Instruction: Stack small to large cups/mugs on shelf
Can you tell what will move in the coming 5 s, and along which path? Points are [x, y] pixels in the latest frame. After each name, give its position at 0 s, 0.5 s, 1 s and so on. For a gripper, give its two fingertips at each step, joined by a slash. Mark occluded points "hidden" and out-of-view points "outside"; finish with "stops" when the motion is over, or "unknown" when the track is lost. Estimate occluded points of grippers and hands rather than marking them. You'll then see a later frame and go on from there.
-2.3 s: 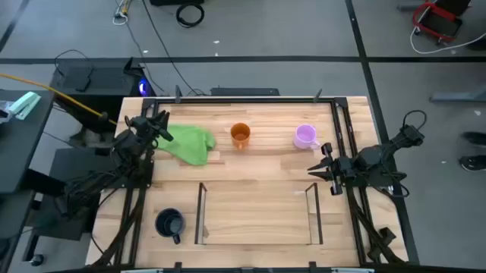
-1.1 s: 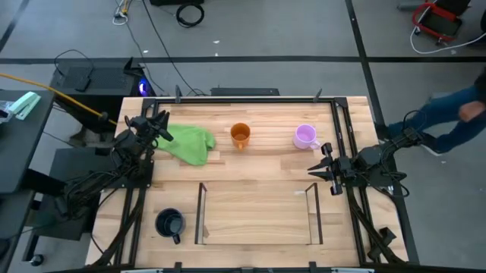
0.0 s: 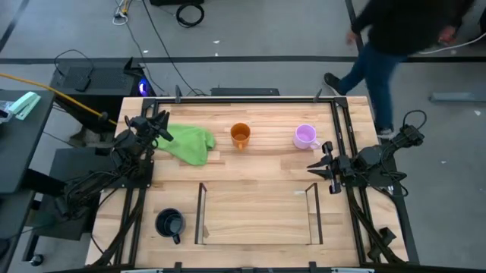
robot's left gripper: [166, 112]/[169, 113] [165, 111]/[169, 113] [165, 110]/[165, 108] [163, 109]/[162, 110] [159, 109]/[158, 110] [138, 105]/[137, 106] [153, 90]/[153, 93] [179, 87]/[180, 91] [181, 91]/[181, 95] [184, 101]/[183, 106] [190, 109]/[190, 114]
robot's right gripper: [307, 170]/[306, 167] [315, 160]/[314, 157] [332, 145]/[331, 142] [350, 123]/[349, 121] [365, 101]/[363, 99] [347, 88]/[347, 87] [349, 84]/[350, 82] [348, 98]/[351, 96] [321, 116]/[325, 113] [282, 96]/[285, 93] [305, 109]/[309, 107]

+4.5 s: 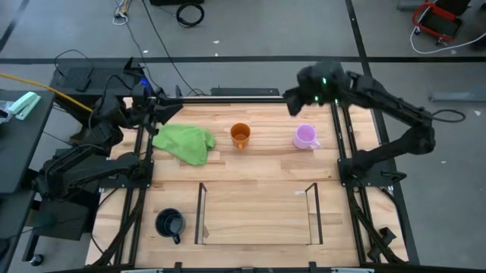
lilac mug: [306, 137] [306, 137] [306, 137] [306, 137] [306, 137] [306, 137] [306, 137] [305, 137] [299, 122] [292, 103] [286, 92]
robot's left gripper: [184, 101]/[183, 106] [190, 109]/[190, 114] [190, 114]/[191, 118] stops
robot's right gripper: [282, 96]/[285, 93] [305, 109]/[309, 107] [313, 122]/[316, 119] [310, 126]/[314, 124] [310, 126]/[314, 124] [310, 128]/[313, 126] [310, 132]/[314, 130] [307, 129]/[310, 128] [308, 128]/[308, 128] [300, 102]/[300, 102] [298, 87]/[298, 87]

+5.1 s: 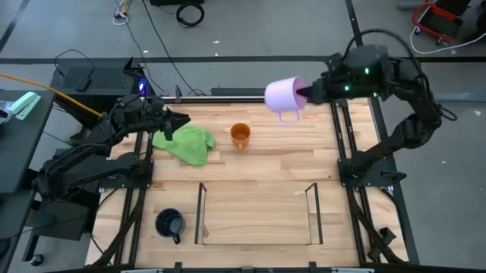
lilac mug: [286, 96] [276, 155] [263, 197] [278, 202] [293, 206] [286, 209] [284, 213] [284, 214] [285, 215] stops
robot's right gripper: [297, 93]/[297, 93] [290, 148]/[290, 148] [275, 188]/[275, 188] [301, 195]/[301, 195] [303, 202]/[303, 202] [297, 206]/[297, 206] [294, 210]/[294, 210] [294, 211]/[294, 211] [296, 212]/[296, 212] [298, 214]/[298, 214] [297, 214]/[300, 213]

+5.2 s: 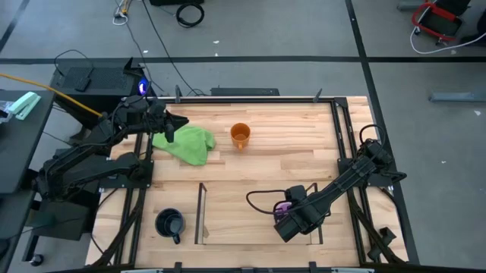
robot's left gripper: [188, 119]/[189, 121] [188, 119]/[189, 120] [187, 117]/[188, 119] [187, 117]/[188, 119] [187, 116]/[188, 118] [185, 119]/[187, 121] [185, 119]/[187, 121] [186, 120]/[187, 122] [189, 122]/[191, 123] [191, 123]/[193, 125] [194, 127]/[196, 129]
robot's right gripper: [296, 214]/[300, 213] [297, 211]/[301, 210] [288, 159]/[291, 158] [267, 89]/[270, 89] [246, 102]/[248, 101] [251, 122]/[255, 121] [247, 128]/[252, 127] [247, 132]/[251, 130] [247, 130]/[251, 129] [249, 129]/[249, 129] [250, 123]/[250, 123]

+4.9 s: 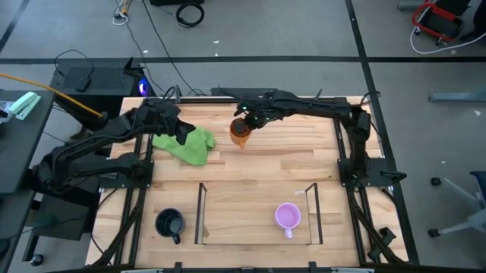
orange cup: [240, 133] [251, 149] [258, 188] [256, 209] [255, 214] [258, 216] [256, 217] stops
robot's right gripper: [248, 125]/[248, 124] [262, 140]/[263, 140] [273, 186]/[274, 186] [268, 206]/[269, 206] [263, 208]/[264, 208] [267, 210]/[267, 210] [265, 210]/[266, 210] [265, 211]/[266, 210] [268, 213]/[269, 213] stops

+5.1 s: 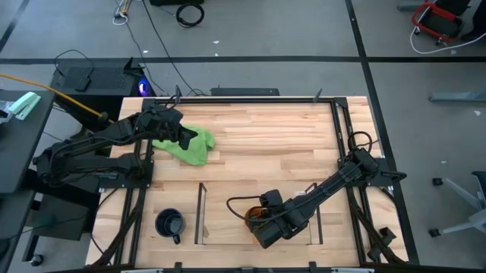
robot's left gripper: [197, 133]/[198, 134] [197, 133]/[198, 134] [197, 133]/[198, 134] [197, 133]/[198, 134] [203, 140]/[203, 142] [171, 119]/[170, 119] [155, 142]/[156, 142] [155, 168]/[156, 168] [149, 197]/[150, 198] [149, 210]/[154, 211] [152, 212]/[159, 213]
robot's right gripper: [265, 216]/[267, 215] [264, 215]/[268, 214] [265, 214]/[268, 213] [268, 210]/[272, 209] [273, 187]/[276, 185] [283, 170]/[285, 167] [295, 158]/[298, 154] [296, 153]/[299, 150] [296, 153]/[299, 150] [298, 159]/[300, 155] [301, 167]/[303, 163]

